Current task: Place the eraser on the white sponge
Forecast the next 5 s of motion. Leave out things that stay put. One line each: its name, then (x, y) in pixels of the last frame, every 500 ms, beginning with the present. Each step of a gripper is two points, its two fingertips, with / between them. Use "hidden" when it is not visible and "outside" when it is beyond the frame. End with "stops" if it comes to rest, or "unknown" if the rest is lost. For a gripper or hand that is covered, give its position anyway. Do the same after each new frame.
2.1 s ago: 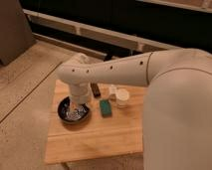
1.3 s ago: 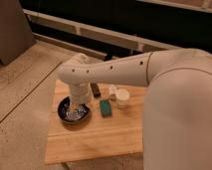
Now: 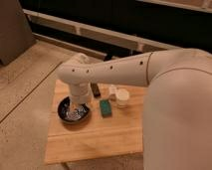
robot's right gripper: (73, 112)/(94, 109) (73, 112)/(94, 109) (73, 112)/(94, 109) (73, 112)/(94, 109) (72, 114)/(93, 107) (69, 118)/(88, 106) (71, 115)/(90, 103) (90, 104)/(106, 93) (93, 91)/(108, 82) (94, 83)/(109, 76) (90, 86)/(105, 79)

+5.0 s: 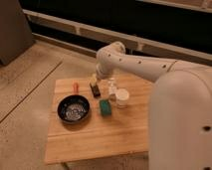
black eraser: (95, 90) (95, 90) (95, 90) (95, 90) (95, 90) (94, 82) (92, 74) (90, 76) (91, 86) (98, 91) (98, 93)
robot's right gripper: (90, 86)/(105, 79) (84, 87)/(98, 81) (86, 85)/(100, 80) (86, 91)/(100, 87) (90, 93)/(99, 90) (93, 91)/(94, 91) (93, 75)/(94, 74) (90, 80)/(91, 79) (94, 87)/(96, 87) (100, 93)/(101, 93) (99, 94)/(100, 93)

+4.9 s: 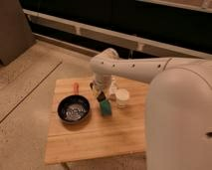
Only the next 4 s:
black eraser: (98, 92) (98, 97) (106, 105) (105, 106) (104, 107) stops
robot's right gripper: (99, 94)/(100, 93) (100, 100)/(101, 99) (107, 106)/(108, 105) (107, 108)/(108, 108) (106, 107)/(107, 107) (100, 110)/(111, 105) (97, 111)/(113, 104) (97, 111)/(113, 102) (92, 106)/(108, 97)

